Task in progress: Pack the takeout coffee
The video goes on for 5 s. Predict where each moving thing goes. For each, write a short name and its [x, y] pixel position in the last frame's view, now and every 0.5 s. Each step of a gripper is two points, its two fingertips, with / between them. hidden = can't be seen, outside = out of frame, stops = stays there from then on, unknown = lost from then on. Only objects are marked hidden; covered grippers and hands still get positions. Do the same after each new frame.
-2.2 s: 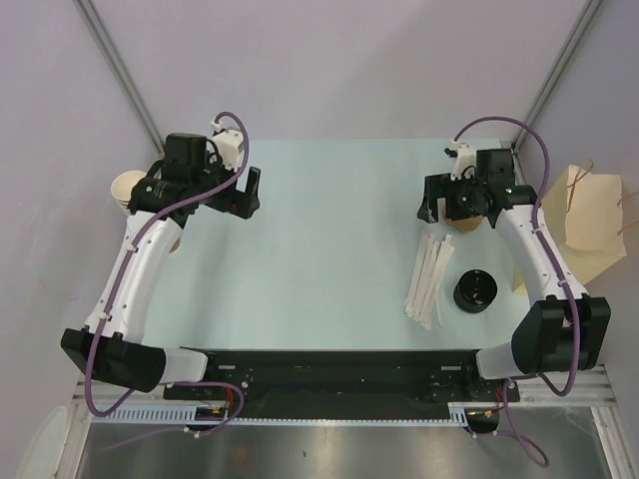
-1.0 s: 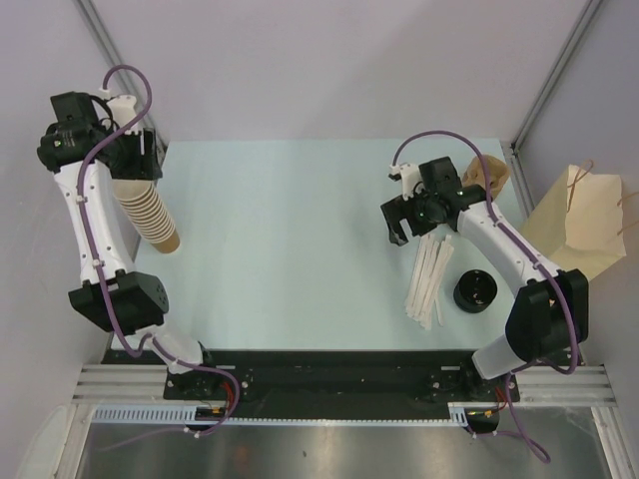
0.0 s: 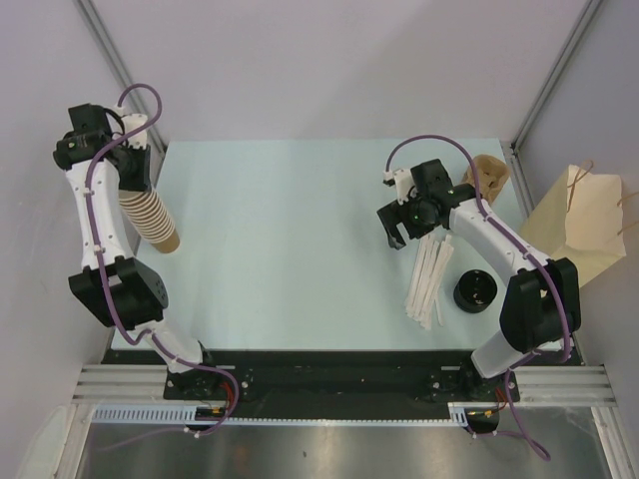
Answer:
brown paper cup: [137, 196] [136, 195] [135, 195] [122, 179] [112, 166] hidden hidden hidden hidden [339, 259] [339, 259]
robot's left gripper: [144, 188]/[150, 189] [142, 187]/[149, 188] [145, 188]/[145, 188] [132, 174]/[132, 174] [129, 146]/[129, 146] [291, 199]/[291, 199] [340, 255]/[340, 255] [346, 265]/[346, 265] [346, 269]/[347, 270] [340, 254]/[351, 283] [320, 201]/[340, 234]
robot's right gripper: [391, 245]/[417, 228] [392, 246]/[417, 230] [392, 246]/[417, 230] [391, 246]/[417, 230] [391, 244]/[417, 228] [417, 220]/[446, 213] [419, 222]/[448, 217] [417, 224]/[447, 219] [417, 225]/[446, 220] [418, 221]/[447, 214] [438, 223]/[469, 211]

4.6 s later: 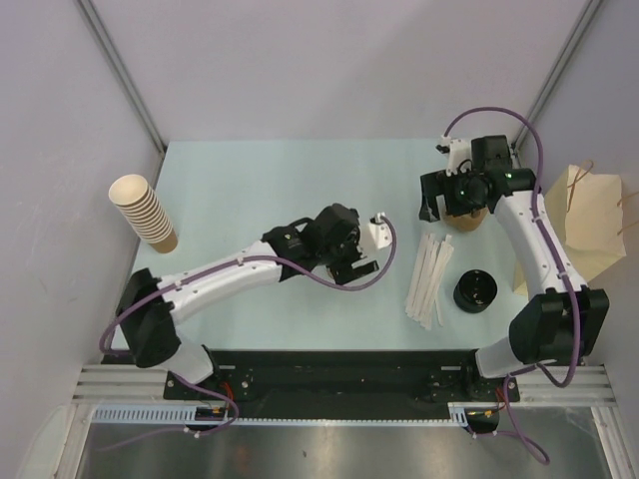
black plastic lid: [477, 287] [477, 287] [477, 287] [477, 287] [476, 286] [474, 284] [473, 281] [472, 277] [419, 272] [378, 283] [360, 260]
robot's left gripper: [343, 236]/[356, 270] [307, 203]/[327, 236] [315, 226]/[331, 259] [325, 232]/[336, 264] [325, 231]/[336, 262] [324, 230]/[335, 261] [324, 231]/[335, 261] [322, 226]/[335, 257] [348, 242]/[347, 285] [373, 260]/[364, 297] [365, 286]/[362, 293]
robot's right gripper: [421, 216]/[451, 208] [444, 237]/[473, 221] [471, 259]/[492, 237] [474, 269]/[483, 257] [474, 275]/[481, 265] [477, 273]/[479, 268] [480, 272]/[481, 270] [478, 264]/[479, 263] [422, 253]/[423, 252] [372, 277]/[373, 276] [360, 284]/[361, 283]

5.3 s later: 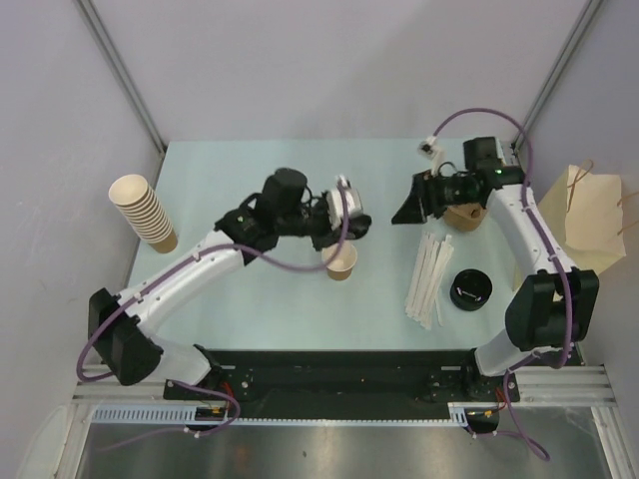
black plastic lid: [353, 226] [338, 204] [333, 198] [330, 196] [329, 198] [332, 208] [335, 234] [330, 252] [340, 250] stops
robot's left gripper: [353, 229]/[355, 237] [343, 210]/[346, 211] [340, 201]/[343, 201] [337, 201]/[341, 201] [336, 203]/[340, 203] [326, 211]/[344, 210] [278, 242]/[296, 241] [270, 248]/[287, 243] stops
robot's right gripper: [391, 221]/[401, 215] [373, 203]/[386, 196] [351, 201]/[359, 198] [343, 202]/[348, 201] [341, 201]/[345, 200] [347, 200]/[347, 200] [335, 241]/[335, 241] [334, 240]/[334, 240] [346, 238]/[346, 238] [344, 242]/[344, 242] [345, 243]/[345, 243]

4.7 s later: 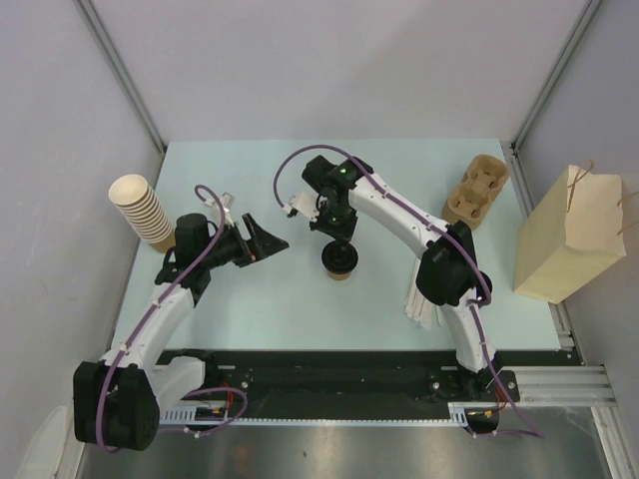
robot's left gripper: [270, 251]/[287, 243] [269, 251]/[286, 243] [269, 253]/[286, 246] [269, 254]/[286, 246] [270, 254]/[286, 246] [288, 250]/[299, 249] [332, 259]/[332, 259] [337, 262]/[337, 262] [332, 261]/[332, 261] stops
robot's right gripper: [345, 243]/[345, 243] [344, 241]/[344, 241] [341, 241]/[342, 241] [339, 245]/[340, 241] [334, 242]/[337, 229] [349, 225]/[358, 209] [354, 243]/[357, 243] [335, 244]/[337, 244] [333, 253]/[334, 253] [332, 256]/[334, 256] [335, 258]/[335, 258]

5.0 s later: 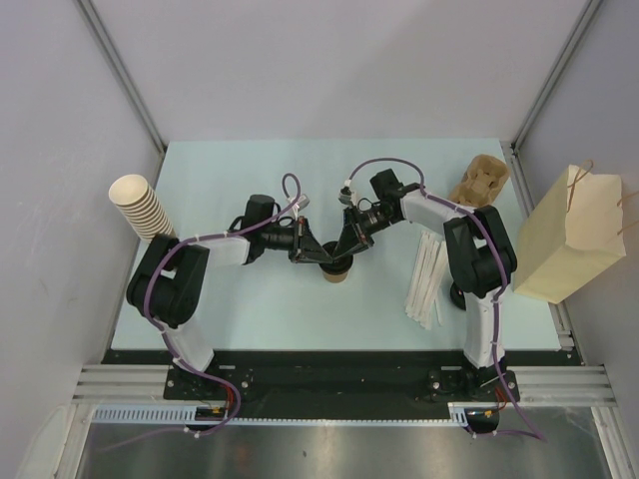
robot's left gripper: [331, 261]/[331, 261] [331, 260]/[331, 260] [331, 260]/[331, 260] [330, 257]/[330, 257] [331, 254]/[331, 253] [333, 253]/[333, 253] [333, 254]/[333, 254] [334, 257]/[334, 257] [335, 255]/[335, 255] [333, 253]/[334, 253] [335, 248]/[335, 248]

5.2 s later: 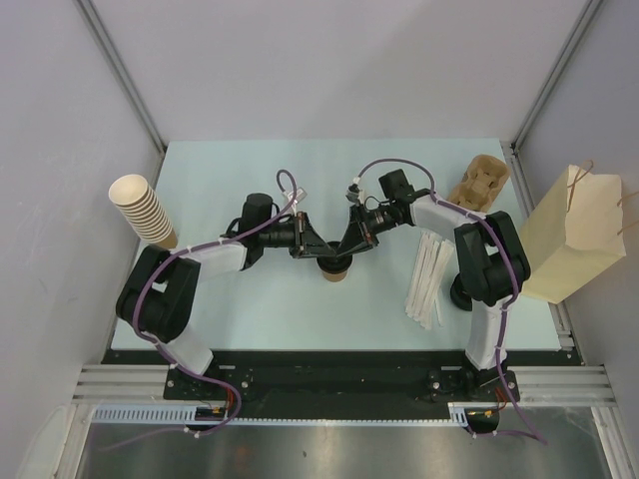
robot's left gripper: [335, 254]/[335, 254] [341, 267]/[341, 267] [343, 269]/[343, 269] [343, 272]/[343, 272] [341, 274]/[341, 274] [337, 271]/[342, 269] [311, 234]/[330, 243] [320, 236]/[343, 258] [323, 242]/[345, 266] stops
robot's right gripper: [336, 254]/[337, 255] [333, 252]/[335, 253] [331, 255]/[332, 256] [331, 256]/[332, 257] [332, 258]/[333, 259] [327, 260]/[329, 261] [332, 227]/[336, 231] [373, 217]/[387, 219] [377, 221]/[392, 222] stops

